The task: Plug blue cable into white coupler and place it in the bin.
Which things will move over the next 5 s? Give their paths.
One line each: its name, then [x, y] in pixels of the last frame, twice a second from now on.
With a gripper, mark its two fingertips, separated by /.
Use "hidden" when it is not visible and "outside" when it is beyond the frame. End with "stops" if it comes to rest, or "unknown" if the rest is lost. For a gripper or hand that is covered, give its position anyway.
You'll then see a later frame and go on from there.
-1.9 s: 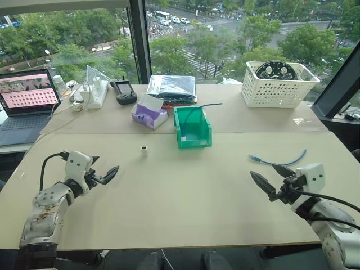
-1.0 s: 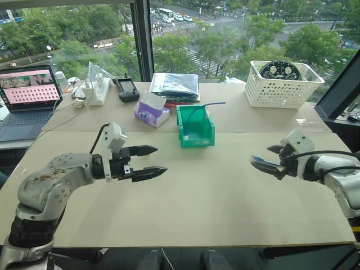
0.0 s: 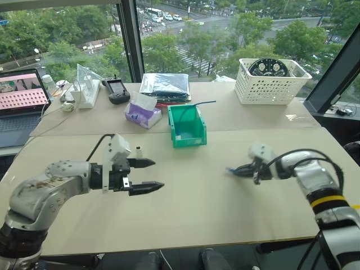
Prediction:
blue network cable: [258, 170] [223, 179] [218, 182] [218, 182] [226, 184] [231, 175] [230, 175] [230, 173] [244, 159] [237, 151] [242, 151]
left gripper: [156, 163]/[165, 184] [167, 179]/[168, 205] [179, 178]/[179, 201] [187, 184]/[186, 197] [197, 190]/[198, 193] [207, 181]/[208, 185] [208, 181]/[209, 185] [206, 182]/[207, 186] [175, 169]/[185, 187] [142, 161]/[161, 163] [143, 152]/[153, 153]
right gripper: [234, 169]/[232, 173] [196, 180]/[196, 189] [207, 171]/[204, 191] [222, 173]/[214, 192] [222, 202]/[218, 203] [220, 177]/[217, 178] [213, 174]/[212, 176] [214, 176]/[213, 178] [227, 163]/[226, 165] [222, 155]/[221, 157] [225, 155]/[224, 157]

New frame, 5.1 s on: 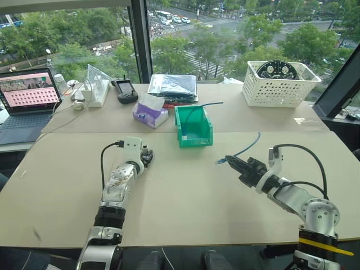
blue network cable: [242, 151] [241, 145] [227, 146] [231, 151] [233, 153] [235, 156] [237, 158] [238, 155] [233, 151] stops
small white coupler: [145, 150] [174, 156] [201, 174] [204, 177] [205, 179] [205, 179] [205, 179] [206, 179] stops
left gripper: [143, 151]/[151, 151] [174, 157]/[179, 161] [201, 175]/[205, 181] [203, 178]/[207, 184] [204, 180]/[208, 187] [204, 180]/[208, 187] [204, 180]/[209, 187] [205, 180]/[209, 187] stops
right gripper: [226, 155]/[225, 157] [223, 151]/[222, 152] [208, 155]/[207, 157] [212, 161]/[210, 163] [214, 163]/[213, 165] [216, 167]/[215, 169] [218, 170]/[217, 172] [219, 168]/[218, 169] stops

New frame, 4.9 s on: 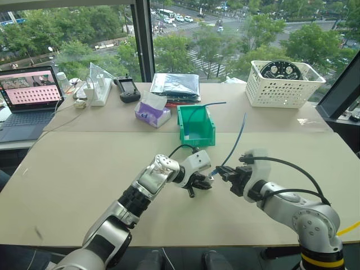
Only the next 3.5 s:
blue network cable: [233, 148] [235, 151] [233, 147] [231, 147] [227, 152] [230, 153] [223, 101] [203, 103]
small white coupler: [209, 179] [209, 179] [209, 179] [209, 179] [206, 181] [207, 180] [200, 133] [191, 128]
left gripper: [207, 180]/[212, 187] [207, 180]/[212, 187] [208, 179]/[213, 186] [208, 179]/[213, 186] [204, 181]/[209, 188] [205, 176]/[214, 189] [191, 166]/[201, 177] [169, 150]/[181, 160]
right gripper: [217, 165]/[215, 168] [219, 168]/[217, 170] [218, 166]/[216, 168] [215, 167]/[214, 169] [212, 169]/[210, 171] [215, 168]/[214, 170] [209, 118]/[207, 121] [219, 99]/[205, 102]

